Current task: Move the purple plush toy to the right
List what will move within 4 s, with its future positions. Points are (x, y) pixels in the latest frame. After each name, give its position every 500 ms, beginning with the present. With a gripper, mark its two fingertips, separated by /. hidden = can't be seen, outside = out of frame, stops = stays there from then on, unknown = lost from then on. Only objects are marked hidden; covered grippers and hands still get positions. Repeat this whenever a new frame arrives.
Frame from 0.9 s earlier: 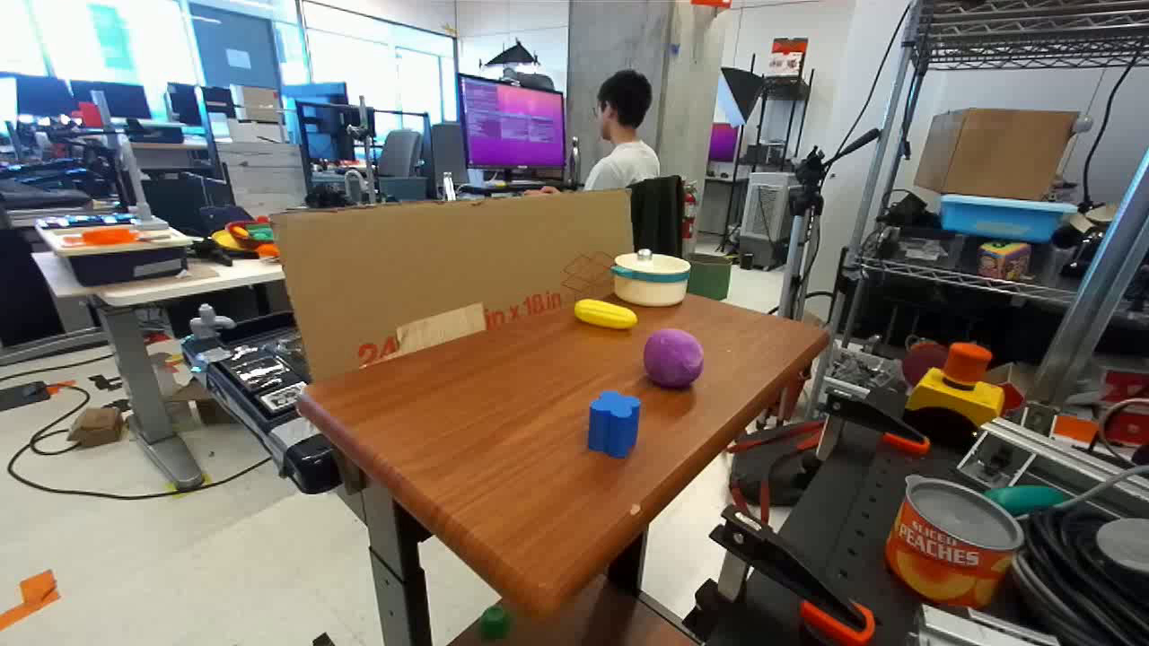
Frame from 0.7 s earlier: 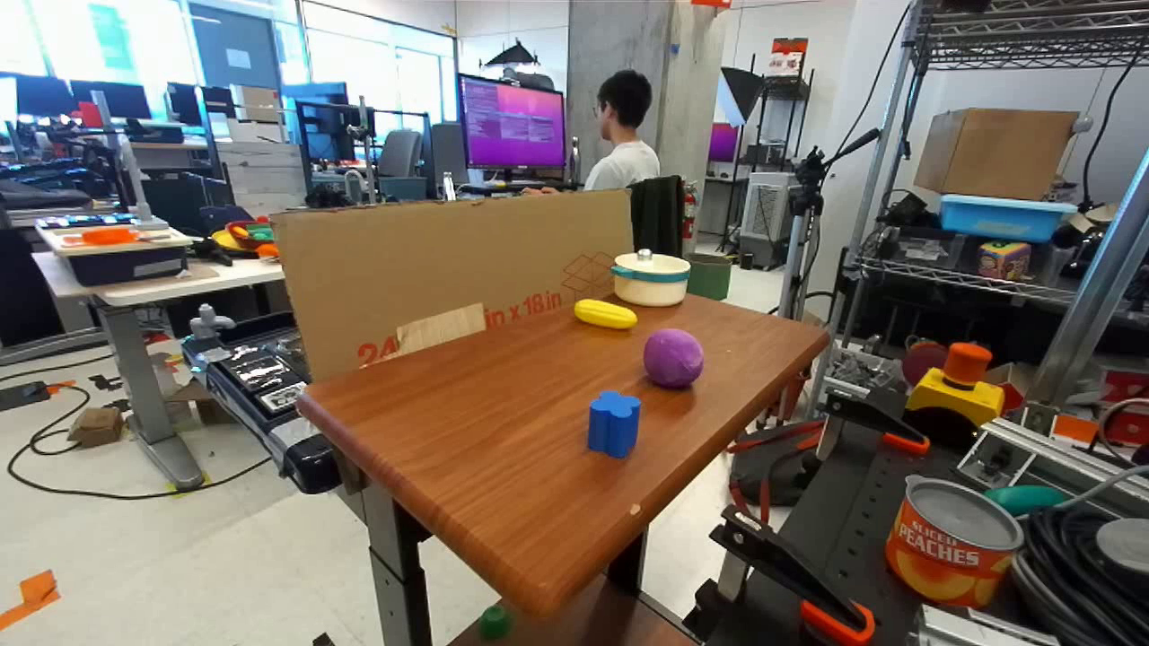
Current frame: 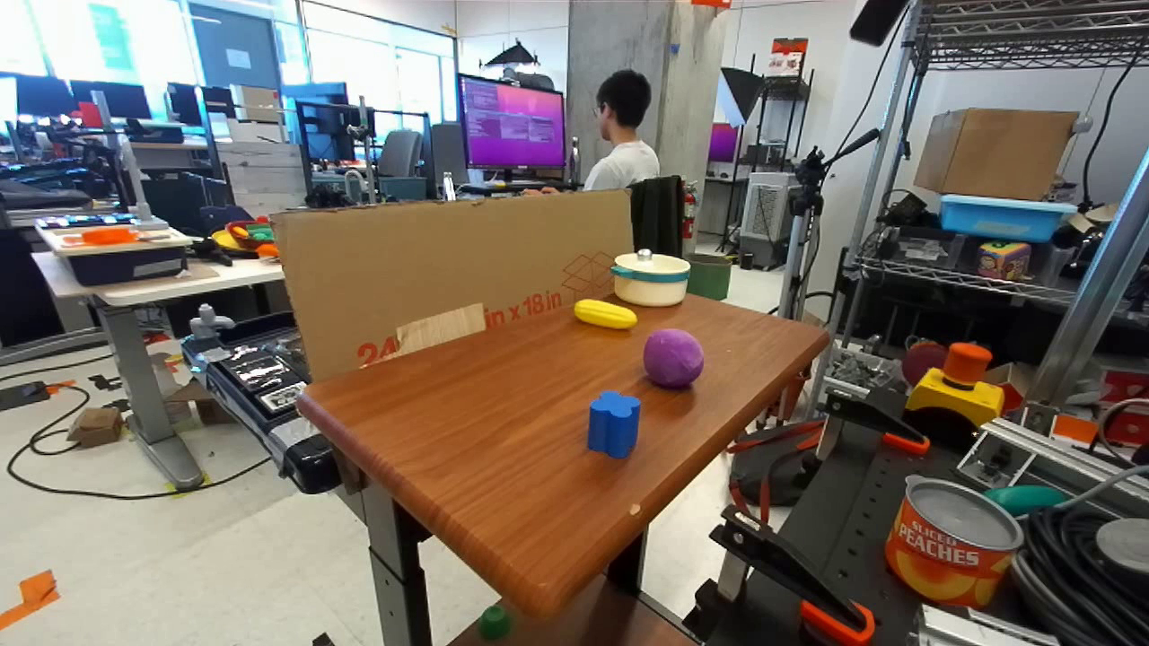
purple plush ball: (673, 357) (673, 357) (673, 357) (673, 357) (673, 357) (673, 343) (695, 289) (739, 253) (747, 278)
gripper: (866, 38)/outside (770, 181)/(725, 162) (718, 258)/(665, 255) (697, 297)/(642, 307) (694, 335)/(640, 353) (678, 354)/(650, 367) (696, 292)/(682, 296) (751, 248)/(737, 250) (753, 286)/(739, 289)

